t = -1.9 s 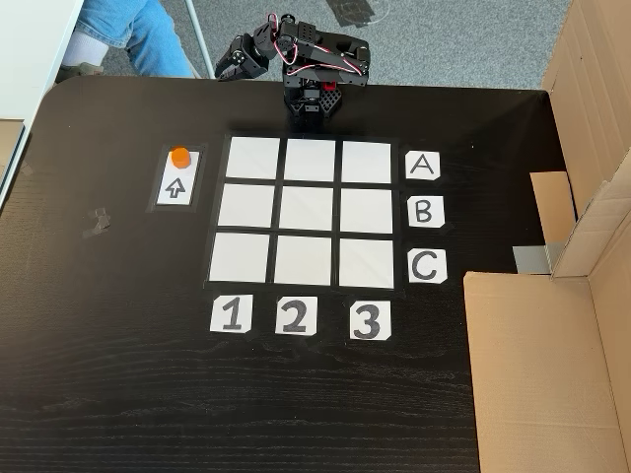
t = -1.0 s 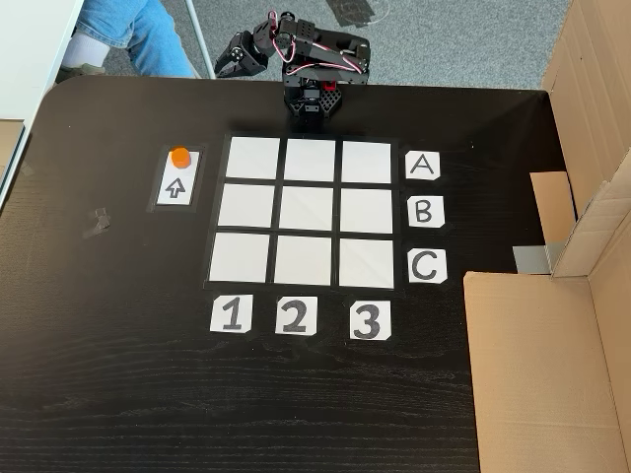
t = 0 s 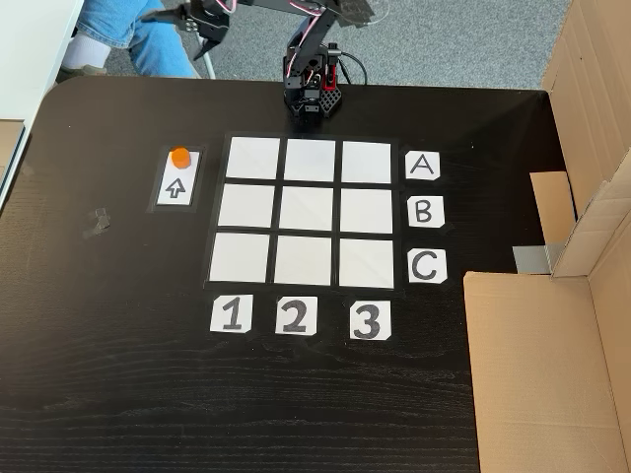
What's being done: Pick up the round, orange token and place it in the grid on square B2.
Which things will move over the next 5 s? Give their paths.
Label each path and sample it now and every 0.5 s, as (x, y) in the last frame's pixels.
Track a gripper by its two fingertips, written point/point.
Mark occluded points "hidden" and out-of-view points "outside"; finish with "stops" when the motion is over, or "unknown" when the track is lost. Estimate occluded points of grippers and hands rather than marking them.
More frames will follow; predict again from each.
round orange token: (180, 158) (180, 158) (180, 158) (180, 158) (180, 158) (180, 158) (180, 158) (180, 158) (179, 147) (175, 130) (195, 127)
gripper: (195, 55)/(144, 37) (182, 57)/(117, 60) (175, 91)/(117, 114) (197, 113)/(147, 150) (198, 125)/(148, 163) (192, 133)/(143, 172) (191, 142)/(142, 183) (189, 149)/(151, 182) (189, 156)/(181, 163) (170, 131)/(161, 135) (196, 128)/(189, 132)

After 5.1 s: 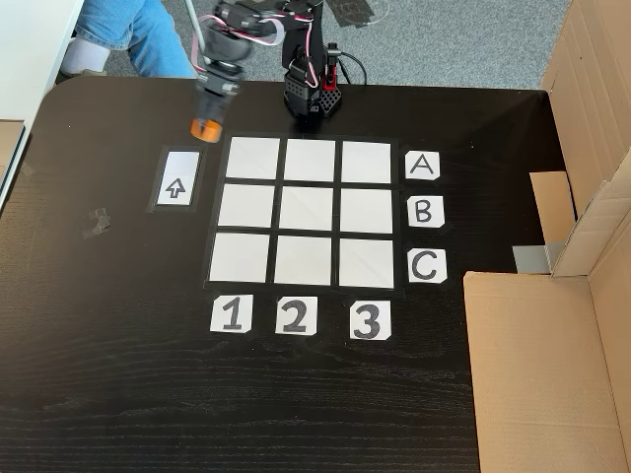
round orange token: (206, 130) (260, 151) (298, 171) (297, 186) (298, 194) (301, 197) (303, 201) stops
gripper: (211, 135)/(207, 139) (269, 157)/(267, 162) (300, 171)/(299, 179) (300, 185)/(299, 194) (301, 191)/(299, 200) (304, 196)/(302, 205) (307, 195)/(301, 226) (287, 181)/(277, 208) (234, 150)/(218, 147) (193, 75)/(193, 75) (204, 56)/(204, 56)

